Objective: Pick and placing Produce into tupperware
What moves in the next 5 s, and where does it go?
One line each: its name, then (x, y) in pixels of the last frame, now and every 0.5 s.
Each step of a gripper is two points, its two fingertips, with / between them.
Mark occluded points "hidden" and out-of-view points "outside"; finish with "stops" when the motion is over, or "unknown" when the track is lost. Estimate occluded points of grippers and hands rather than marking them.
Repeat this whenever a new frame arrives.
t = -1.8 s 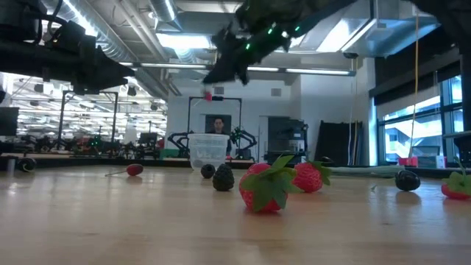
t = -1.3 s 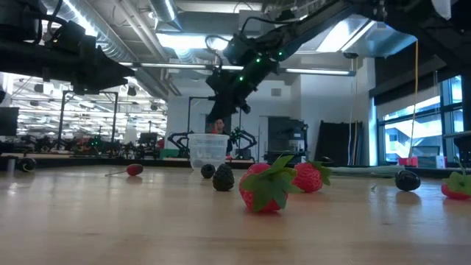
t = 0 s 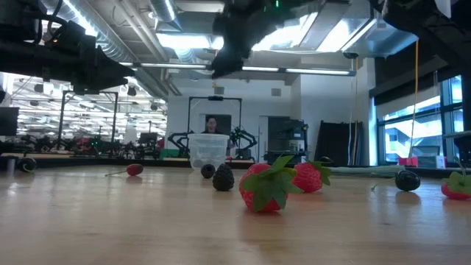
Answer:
robot's right gripper: (211, 66)/(211, 76) (260, 55)/(249, 69) (266, 78)/(253, 87) (268, 114)/(258, 120) (276, 133)/(267, 134) (274, 172)/(261, 168) (266, 188)/(254, 183) (273, 198)/(262, 193) (273, 201)/(264, 195) (273, 201)/(264, 196) (269, 198)/(266, 196)

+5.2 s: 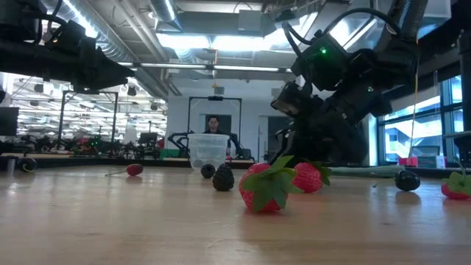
robot's right gripper: (269, 188)/(267, 187) (218, 64)/(218, 66) (208, 77)/(209, 79) (207, 127)/(208, 128) (206, 130)/(209, 131) (204, 129)/(209, 131) (217, 67)/(222, 73) (287, 2)/(282, 20) (354, 78)/(341, 86) (408, 144)/(377, 147) (425, 195)/(390, 189)

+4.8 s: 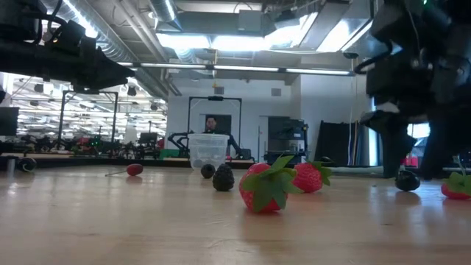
dark cherry: (407, 180) (404, 180) (398, 180) (398, 180) (398, 180) (399, 180) (399, 180) (400, 180) (402, 180) (400, 179) (383, 172)
robot's right gripper: (424, 178)/(387, 176) (419, 195)/(394, 191) (411, 194)/(397, 192) (410, 193)/(392, 190) (410, 193)/(392, 190) (411, 193)/(392, 190) (413, 193)/(394, 190) (428, 195)/(389, 190) (422, 194)/(389, 189) (413, 192)/(392, 189) (387, 180)/(374, 178)

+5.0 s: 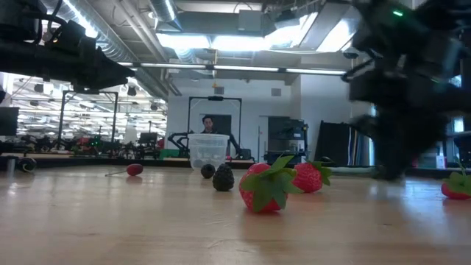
dark cherry: (383, 172) (252, 56) (212, 72) (209, 116) (208, 129) hidden hidden hidden hidden hidden hidden
robot's right gripper: (387, 180)/(374, 178) (246, 57)/(248, 60) (207, 74)/(211, 76) (205, 117)/(208, 118) (206, 130)/(209, 131) (205, 129)/(210, 130) (203, 94)/(209, 98) (236, 49)/(241, 58) (318, 40)/(311, 57) (387, 21)/(360, 61) outside/(395, 42)

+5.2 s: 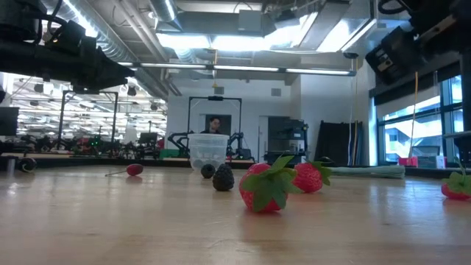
strawberry with long stem: (458, 186) (458, 186) (458, 186) (458, 186) (458, 186) (457, 187) (417, 156) (319, 78) (238, 19) (208, 90) (213, 126)
robot's right gripper: (462, 4)/(399, 48) (429, 23)/(385, 63) (424, 19)/(376, 53) (445, 79)/(393, 98) outside/(414, 148) outside/(431, 172) (454, 173)/(451, 173) (319, 75)/(319, 75) outside (198, 84)/(198, 84) (205, 119)/(205, 119)

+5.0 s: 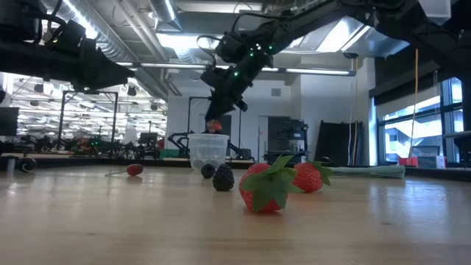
robot's right gripper: (205, 119)/(205, 119) (204, 120)/(204, 120) (203, 120)/(205, 121) (202, 90)/(207, 95) (243, 22)/(246, 31) (287, 53)/(282, 63) (335, 110)/(318, 116) (332, 146)/(315, 149) (330, 167)/(312, 168) (326, 175)/(315, 175) (321, 175)/(320, 175)

